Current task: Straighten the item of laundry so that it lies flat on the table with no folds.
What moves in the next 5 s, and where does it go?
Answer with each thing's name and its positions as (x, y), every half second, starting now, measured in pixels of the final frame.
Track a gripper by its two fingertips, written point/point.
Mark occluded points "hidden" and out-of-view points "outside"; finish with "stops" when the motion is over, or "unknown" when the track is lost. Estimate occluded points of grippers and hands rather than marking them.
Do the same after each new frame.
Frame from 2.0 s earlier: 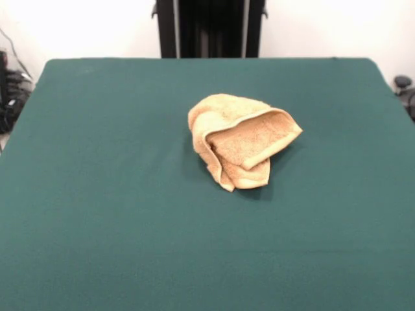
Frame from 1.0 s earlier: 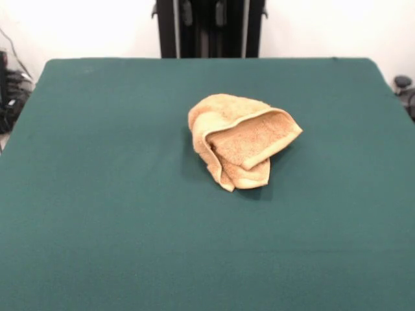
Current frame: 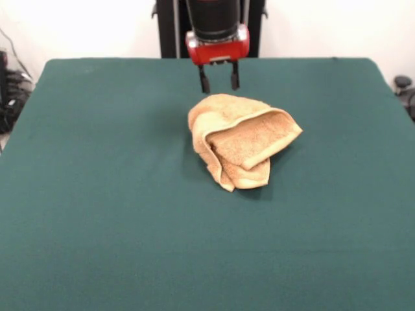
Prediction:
orange towel: (239, 136) (240, 137) (240, 140) (231, 138) (218, 144) (191, 147) stops
robot gripper: (207, 93)/(235, 89) (226, 109)/(255, 104) (233, 104)/(263, 102) (225, 94)/(259, 96) (211, 88)/(245, 92) (182, 85)/(217, 91) (176, 84)/(211, 91) (176, 85)/(212, 91) (177, 86)/(213, 92) (185, 87)/(221, 93) (186, 86)/(222, 91)

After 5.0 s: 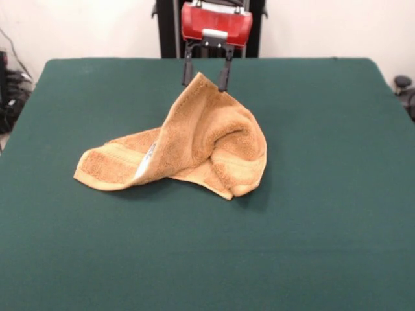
orange towel: (192, 144) (193, 144) (191, 145) (192, 142) (192, 127) (194, 111) (202, 102) (209, 102) (223, 103) (231, 104) (226, 111)
robot gripper: (186, 86)/(222, 91) (190, 86)/(217, 90) (191, 88)/(203, 90) (194, 83)/(206, 85) (202, 59)/(215, 61) (220, 31)/(231, 33) (220, 21)/(230, 23) (224, 24)/(234, 26) (236, 22)/(246, 24) (244, 19)/(261, 23) (244, 21)/(271, 24)

